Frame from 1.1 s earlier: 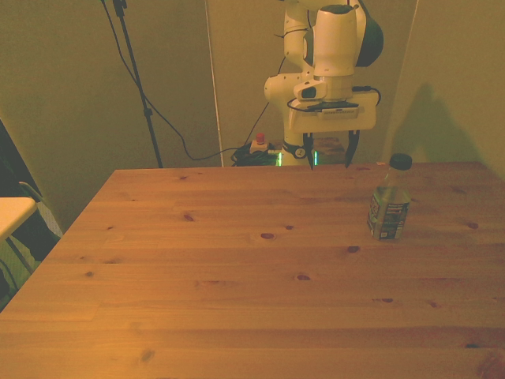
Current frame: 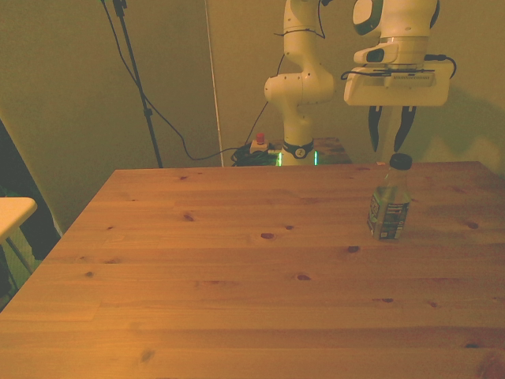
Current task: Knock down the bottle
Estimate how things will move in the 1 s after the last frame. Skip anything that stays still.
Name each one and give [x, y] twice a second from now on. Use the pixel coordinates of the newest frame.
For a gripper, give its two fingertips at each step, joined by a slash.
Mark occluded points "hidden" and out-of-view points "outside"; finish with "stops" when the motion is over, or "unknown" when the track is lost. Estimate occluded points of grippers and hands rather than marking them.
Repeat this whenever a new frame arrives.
plastic bottle with dark cap: [390, 203] [390, 203] [398, 215]
gripper: [374, 146]/[396, 147] [386, 161]/[391, 162] [413, 186]/[413, 186]

